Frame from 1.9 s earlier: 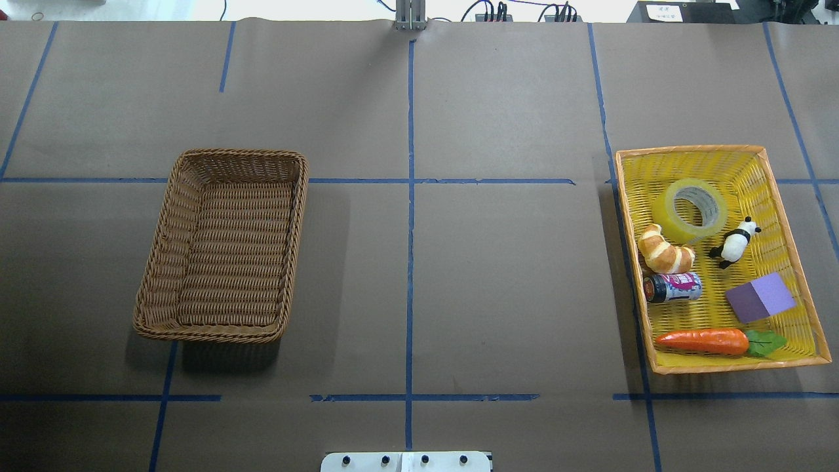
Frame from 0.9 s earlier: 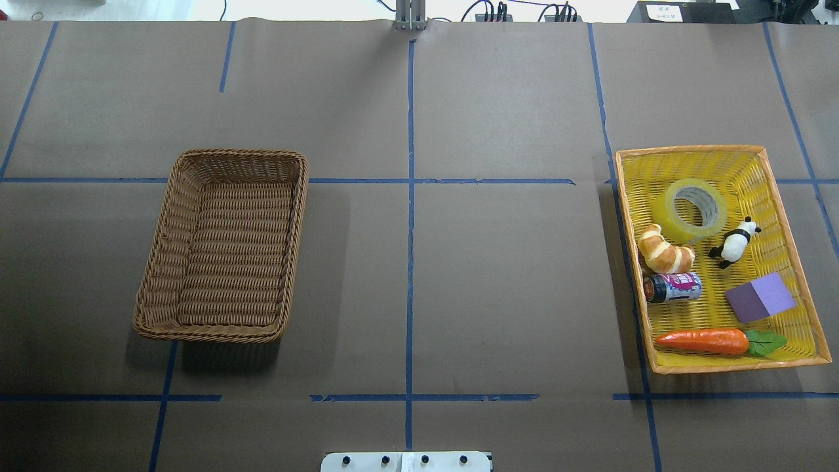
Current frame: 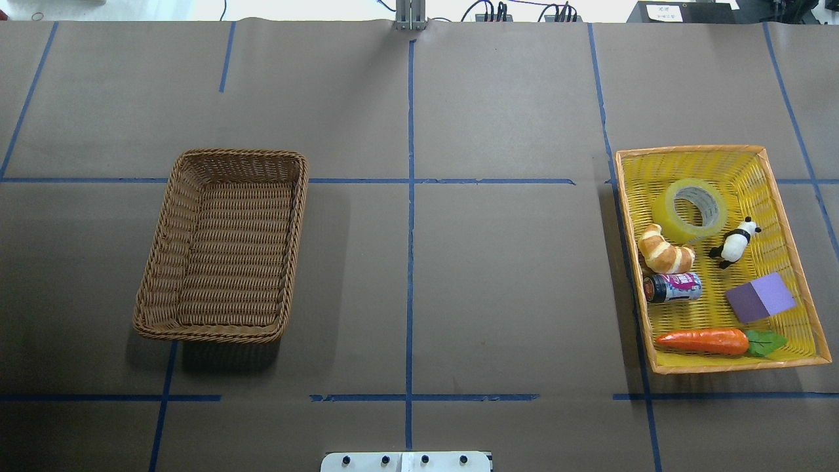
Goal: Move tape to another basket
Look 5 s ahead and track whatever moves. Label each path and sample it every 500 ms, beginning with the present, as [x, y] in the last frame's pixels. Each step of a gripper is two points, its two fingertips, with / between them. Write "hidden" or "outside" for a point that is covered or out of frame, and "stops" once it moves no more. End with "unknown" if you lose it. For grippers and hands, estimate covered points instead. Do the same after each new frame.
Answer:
yellow tape roll: [691, 210] [691, 210] [691, 210] [691, 210] [691, 210] [691, 210] [691, 208] [690, 202] [709, 170] [695, 134] [626, 124]
robot's right gripper: outside outside [798, 144]/outside [728, 175]/[773, 171] [699, 191]/[741, 184] [688, 202]/[729, 194] [688, 207]/[727, 199] [699, 202]/[710, 200] [720, 173]/[729, 172] [708, 141]/[717, 142] [637, 132]/[646, 135]

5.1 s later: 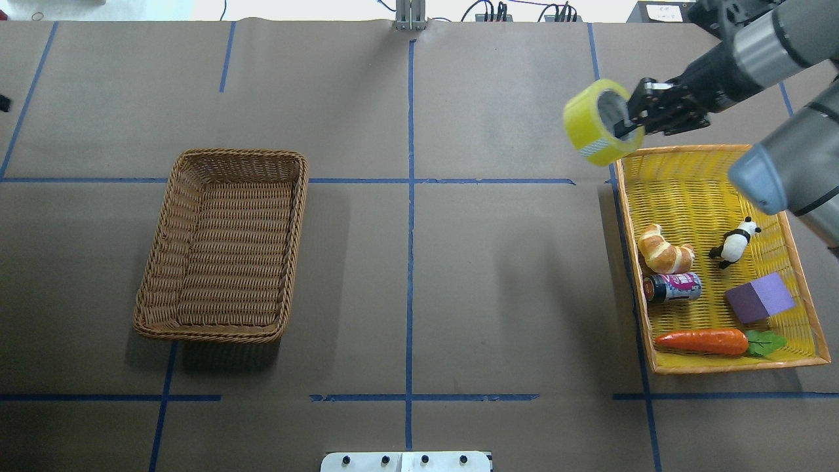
yellow tape roll: [603, 122] [519, 145] [459, 169] [434, 198] [421, 222] [410, 245] [399, 258] [393, 264] [387, 269] [382, 253] [380, 254]
robot's left gripper: outside/[12, 108] [112, 128]/[151, 109] [204, 165]/[234, 130] [274, 192]/[291, 141] [314, 200]/[311, 131] [359, 219]/[349, 141] [377, 233]/[368, 155] [384, 241]/[376, 164] [388, 244]/[380, 168] [398, 229]/[395, 193] [397, 220]/[396, 202]
robot's right gripper: [611, 135]/[620, 139] [524, 160]/[532, 166] [466, 187]/[472, 195] [427, 222]/[432, 231] [424, 241]/[427, 251] [413, 263]/[418, 272] [402, 276]/[406, 286] [391, 286]/[396, 295] [390, 286]/[395, 296] [390, 275]/[402, 301] [396, 267]/[413, 307]

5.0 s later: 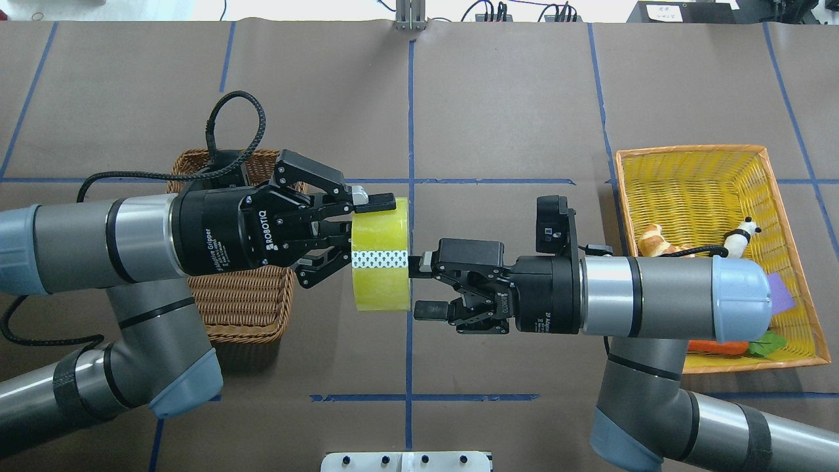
yellow tape roll: [380, 254] [340, 229] [300, 204] [270, 191] [252, 192] [237, 194] [227, 195] [213, 218] [205, 238] [205, 249] [214, 255]
robot's left gripper: [397, 220]/[396, 202] [356, 180]/[355, 162] [310, 162]/[312, 146] [291, 172]/[297, 161] [272, 176]/[280, 169] [260, 186]/[269, 181] [250, 191]/[260, 189] [237, 216]/[247, 216] [228, 252]/[239, 254] [229, 255]/[240, 257] [220, 244]/[254, 250]
robot's right gripper: [396, 267]/[413, 307] [399, 266]/[416, 304] [414, 238]/[438, 267] [436, 202]/[476, 216] [480, 164]/[530, 162] [543, 137]/[595, 126] [629, 100]/[682, 84] [698, 77]/[751, 64] [726, 72]/[778, 62] [741, 72]/[792, 62] [821, 93]/outside

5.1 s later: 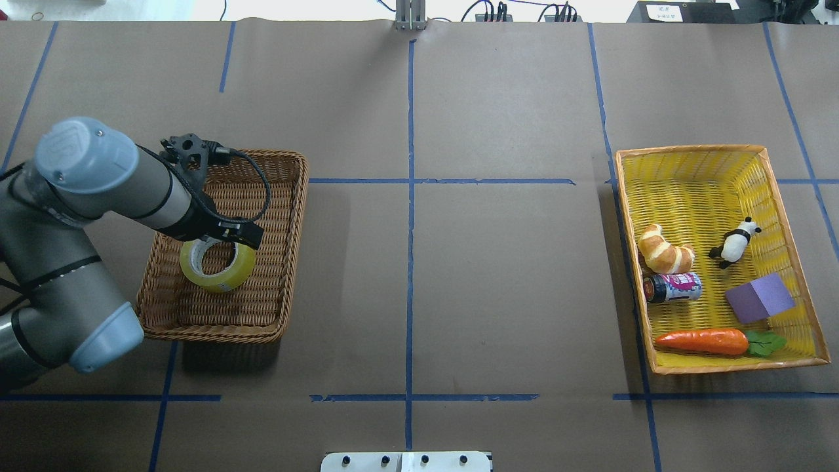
robot's left gripper: [213, 237]/[254, 244] [150, 192]/[200, 199] [11, 127]/[63, 137] outside outside outside outside outside stops

